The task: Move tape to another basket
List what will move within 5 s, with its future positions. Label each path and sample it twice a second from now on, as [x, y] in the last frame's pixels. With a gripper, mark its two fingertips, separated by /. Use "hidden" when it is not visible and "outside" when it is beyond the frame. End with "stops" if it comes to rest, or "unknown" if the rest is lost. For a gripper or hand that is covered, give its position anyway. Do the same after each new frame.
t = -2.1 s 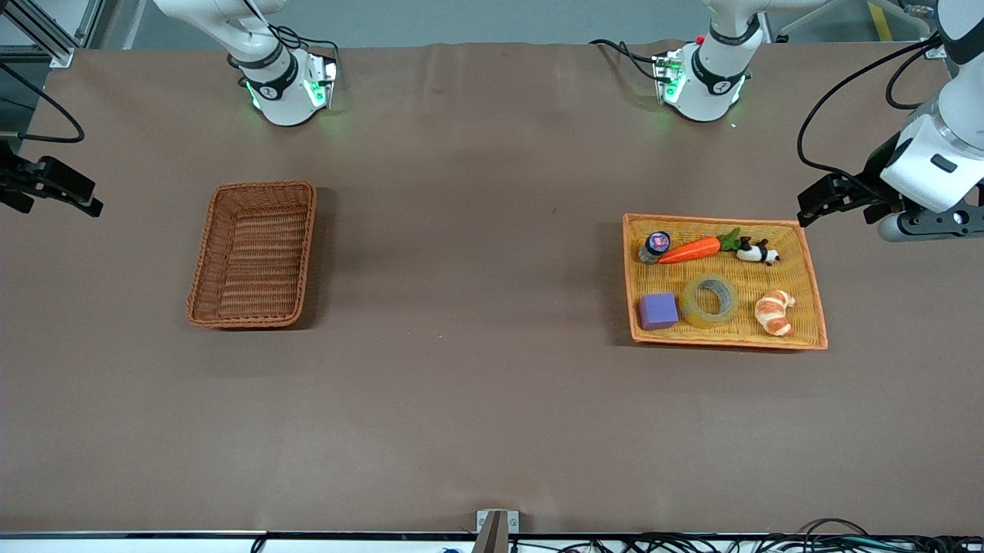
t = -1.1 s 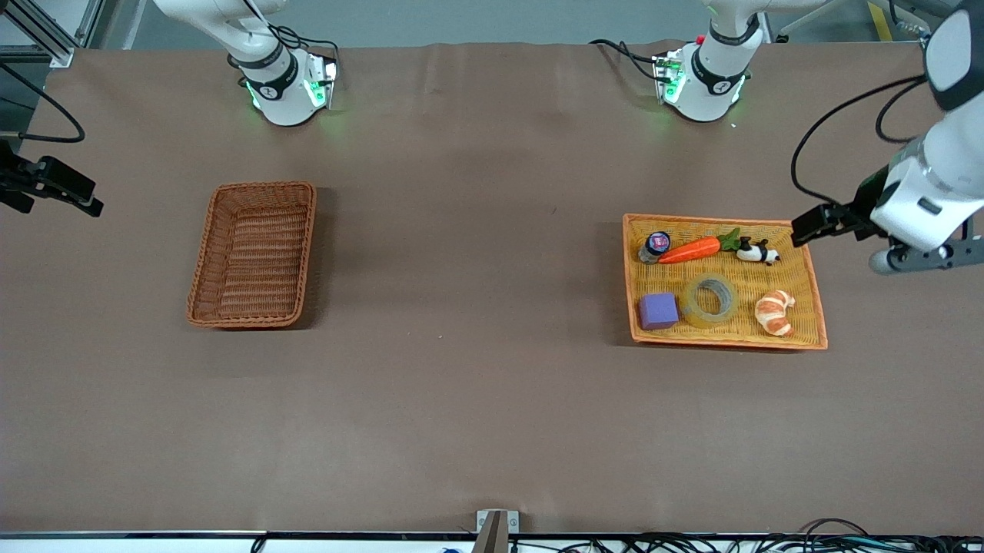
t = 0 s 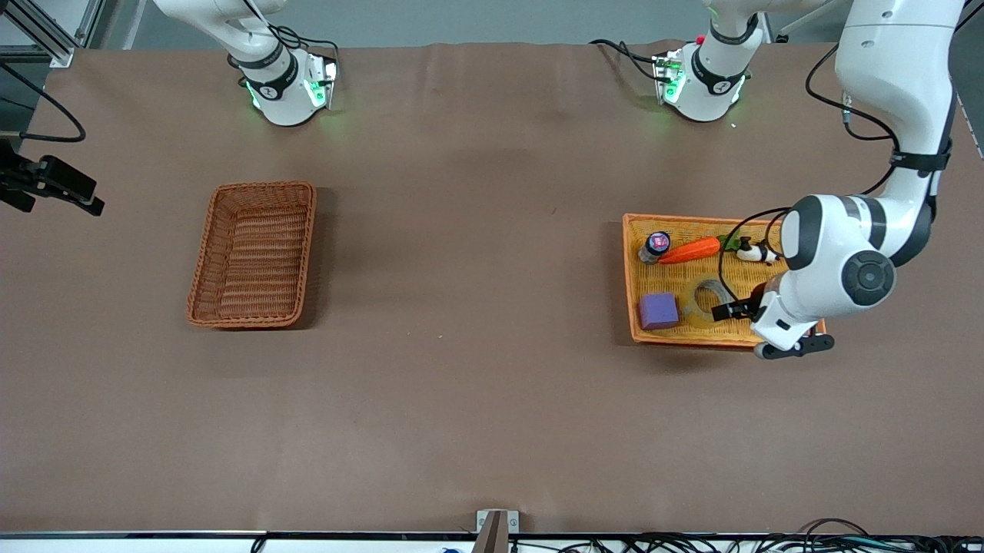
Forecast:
yellowish tape roll: [709, 301] [709, 301] [709, 301] [717, 297] [736, 290] [650, 277] [565, 265] [512, 260] [481, 260] [464, 260] [464, 260]
robot's left gripper: [718, 315]/[758, 308] [705, 300]/[741, 293] [715, 295]/[737, 291] [725, 295]/[734, 294] [757, 287]/[767, 286] [715, 287]/[725, 288] [589, 272]/[599, 274] [506, 267]/[515, 268] [482, 262]/[490, 264] [472, 260]/[501, 267] [536, 253]/[584, 257]
robot's right gripper: [34, 206]/[98, 210] [34, 206]/[99, 209] [34, 206]/[99, 209] [34, 206]/[99, 209] [35, 206]/[99, 209] [35, 207]/[99, 210] [40, 210]/[103, 213] [40, 210]/[103, 213] [41, 210]/[105, 213] [46, 210]/[109, 213] [162, 229]/[221, 225]

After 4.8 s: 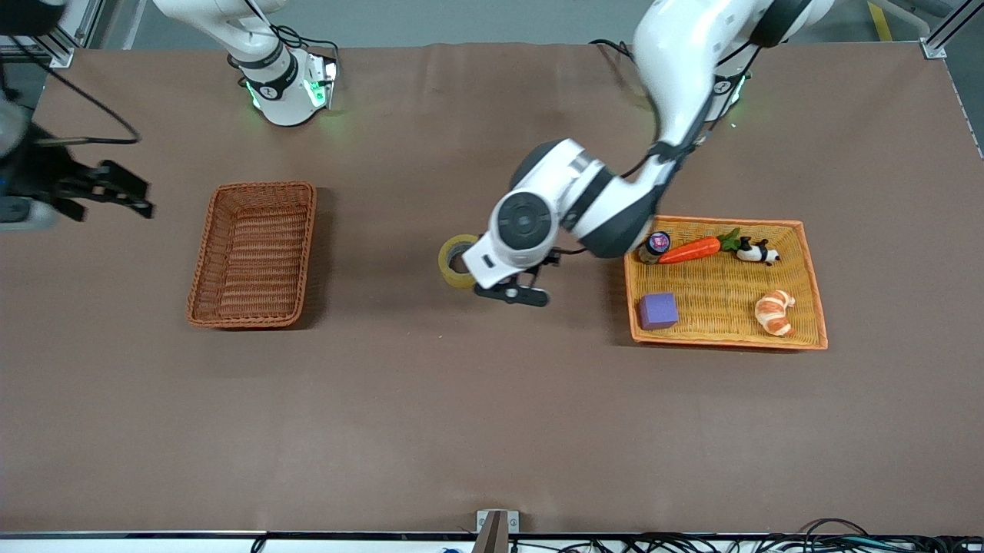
yellowish tape roll: [464, 260] [464, 260] [464, 260] [464, 260] [464, 260] [460, 268] [416, 269] [326, 256] [240, 244] [255, 249] [265, 254]
robot's left gripper: [494, 250]/[538, 258] [595, 250]/[647, 250] [667, 255]/[722, 249] [741, 254]/[798, 246] [810, 242]/[874, 241] [842, 224]/[904, 222] [839, 223]/[900, 220] stops
robot's right gripper: [87, 216]/[150, 213] [255, 248]/[308, 246] [368, 272]/[412, 270] [417, 266]/[457, 265] [424, 266]/[461, 263] [440, 269]/[449, 269] [387, 280]/[397, 280] [228, 268]/[240, 266] [212, 252]/[222, 250] [231, 252]/[241, 250] [228, 263]/[249, 258]

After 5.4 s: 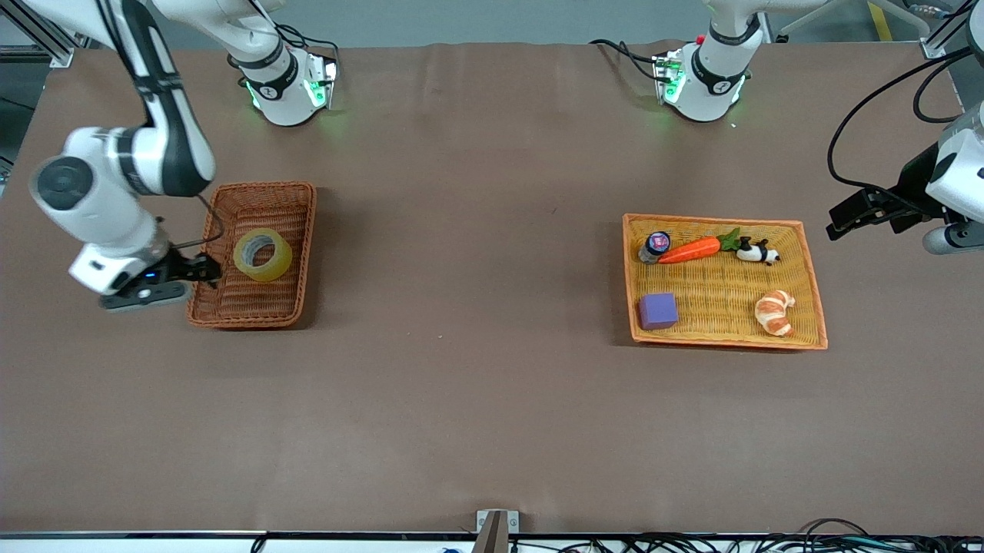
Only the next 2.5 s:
robot's right gripper: [161, 294]/[210, 285] [76, 272]/[136, 267] [23, 221]/[90, 216] [34, 223]/[99, 219] [40, 229]/[104, 226] [24, 218]/[91, 219]

